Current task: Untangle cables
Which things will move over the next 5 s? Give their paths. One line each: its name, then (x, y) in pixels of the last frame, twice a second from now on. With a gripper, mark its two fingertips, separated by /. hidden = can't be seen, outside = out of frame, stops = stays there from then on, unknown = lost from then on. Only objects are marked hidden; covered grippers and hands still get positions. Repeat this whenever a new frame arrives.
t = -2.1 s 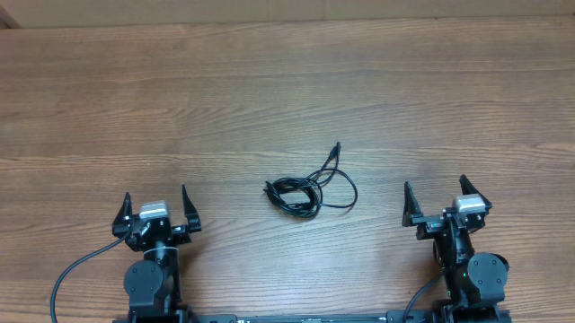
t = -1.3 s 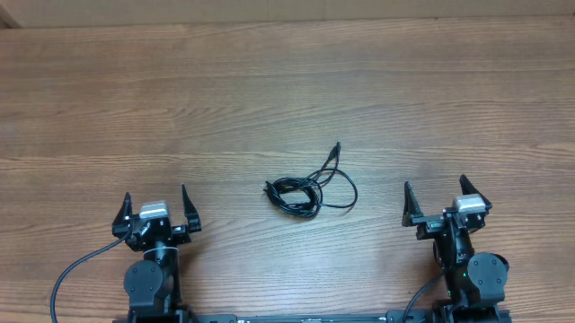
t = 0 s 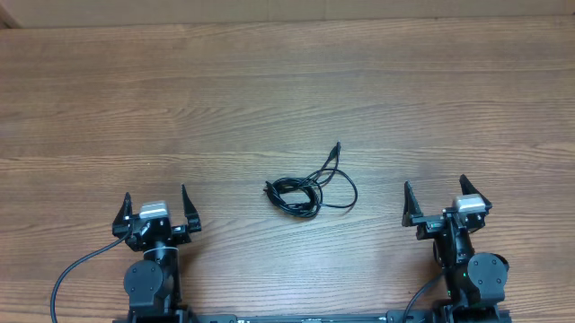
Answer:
robot's left gripper: (131, 194)/(182, 187) (131, 194)/(182, 187) (131, 194)/(182, 187) (132, 194)/(182, 187) (172, 179)/(221, 193) (169, 177)/(221, 194) (192, 168)/(238, 191) (218, 179)/(250, 189) (226, 197)/(255, 185) (248, 201)/(273, 190) (264, 191)/(289, 181)

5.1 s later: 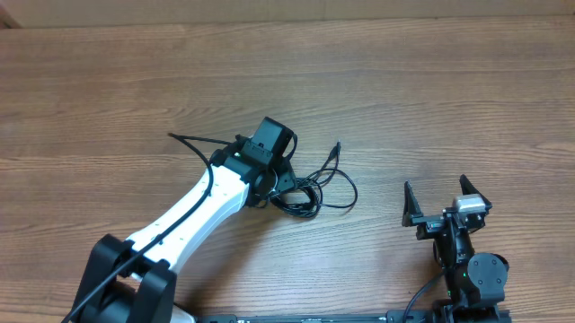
black cable bundle: (306, 190) (303, 192) (287, 186) (275, 180) (275, 181) (280, 168) (295, 150) (304, 155) stops
robot's left gripper: (263, 190)/(288, 180) (272, 195)/(273, 195) (253, 198)/(256, 191) (251, 185)/(286, 169) (238, 195)/(263, 188) (257, 202)/(258, 202) (276, 182)/(295, 162) (260, 180)/(281, 169) (249, 183)/(287, 164) (252, 186)/(291, 166) (294, 210)/(312, 170)
robot's right gripper: (409, 183)/(459, 177) (409, 183)/(459, 177) (409, 183)/(459, 177) (409, 183)/(459, 177) (409, 183)/(459, 177) (409, 183)/(459, 177) (409, 183)/(459, 177) (409, 183)/(459, 177) (409, 183)/(459, 177) (404, 182)/(436, 181) (390, 192)/(405, 190)

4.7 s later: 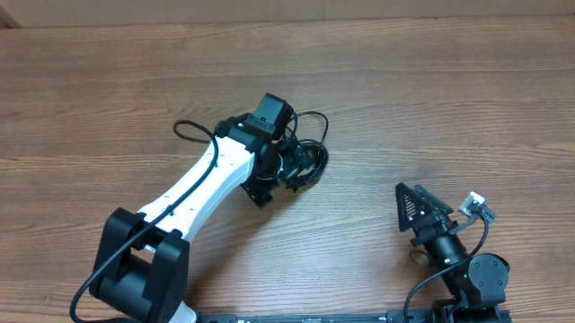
black cable bundle: (304, 155) (304, 155) (305, 147) (302, 143) (282, 152) (291, 162) (315, 167) (331, 175) (296, 166) (291, 175) (287, 171)
robot's left gripper: (272, 196)/(305, 168) (298, 203)/(309, 163) (303, 189)/(306, 172) (263, 137)/(264, 137) (248, 148)/(249, 148) (256, 159)/(257, 159) (283, 165)/(284, 164) (293, 170)/(294, 170) (260, 154)/(261, 154) (261, 155)/(262, 155) (253, 150)/(254, 151)
robot's right gripper: (399, 185)/(415, 187) (379, 201)/(394, 196) (371, 209)/(383, 203) (361, 226)/(371, 215) (362, 232)/(374, 241) (369, 213)/(370, 222) (355, 204)/(358, 220) (340, 191)/(340, 192) (321, 200)/(321, 200) (329, 214)/(344, 219) (326, 227)/(353, 221)

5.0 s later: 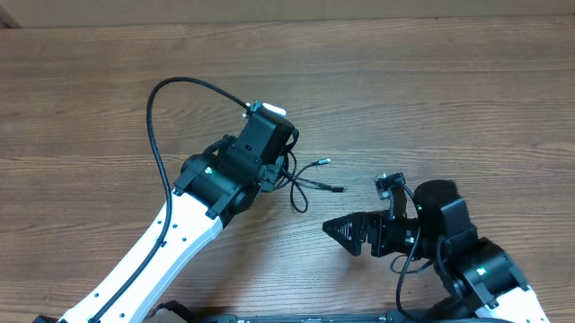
black cable bundle: (287, 171) (302, 174) (317, 177) (307, 165) (296, 153) (302, 170) (302, 173) (299, 171) (296, 169) (301, 171) (305, 170)
robot's left gripper: (253, 150)/(254, 151) (289, 159)/(290, 160) (297, 151)/(298, 151) (289, 148)/(290, 149) (273, 132)/(274, 132) (284, 145)/(285, 146) (287, 144)/(288, 145) (284, 145)/(285, 146) (272, 141)/(273, 141) (284, 147)/(284, 148) (309, 162)/(309, 162)
robot's right gripper: (326, 227)/(353, 221) (329, 206)/(355, 190) (315, 225)/(326, 215) (305, 219)/(317, 209) (307, 239)/(333, 224) (324, 208)/(348, 178) (291, 209)/(313, 191) (309, 191)/(311, 190) (295, 195)/(295, 195) (306, 185)/(306, 185) (307, 170)/(307, 170)

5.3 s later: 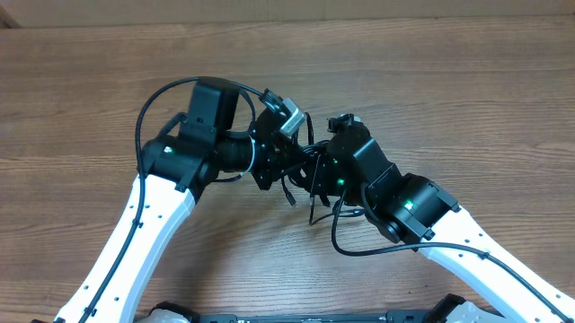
black cable bundle: (305, 166) (306, 155) (312, 183) (312, 199) (308, 207) (316, 198) (314, 206) (323, 164) (316, 154) stops
robot's left gripper: (311, 159)/(311, 160) (298, 153)/(299, 154) (298, 179)/(298, 179) (303, 194)/(303, 194) (303, 199)/(303, 199) (304, 206)/(304, 206) (304, 203)/(304, 203) (314, 155)/(314, 155) (297, 133)/(298, 132) stops
robot's right gripper: (308, 162)/(310, 162) (307, 153)/(347, 160) (343, 199)/(381, 172) (310, 177)/(344, 152) (310, 160)/(336, 143) (421, 94)/(460, 97) (408, 103)/(449, 112) (377, 158)/(405, 160) (358, 164)/(384, 175) (347, 152)/(369, 182) (331, 157)/(331, 158)

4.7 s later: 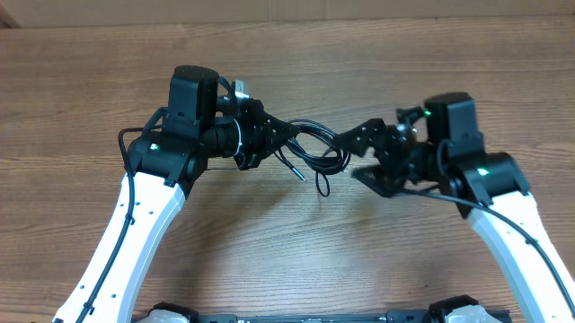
black cable bundle: (317, 151) (317, 156) (318, 162) (318, 167) (321, 168) (322, 168) (321, 168) (323, 159) (324, 158) (310, 159) (297, 159)
robot's left gripper: (296, 131)/(296, 131) (294, 135)/(295, 133) (252, 170)/(287, 145) (270, 183)/(296, 151) (285, 169)/(307, 137) (297, 162)/(310, 145) (291, 156)/(291, 156) (305, 131)/(305, 130) (286, 121)/(286, 121) (282, 123)/(283, 123) (289, 127)/(289, 127)
robot's right gripper: (334, 144)/(352, 171) (332, 156)/(332, 156) (337, 165)/(337, 165) (338, 160)/(338, 160) (339, 161)/(339, 161) (339, 161)/(339, 161) (336, 167)/(336, 167) (341, 171)/(341, 171) (369, 178)/(369, 178) (341, 171)/(354, 172) (315, 186)/(329, 179)

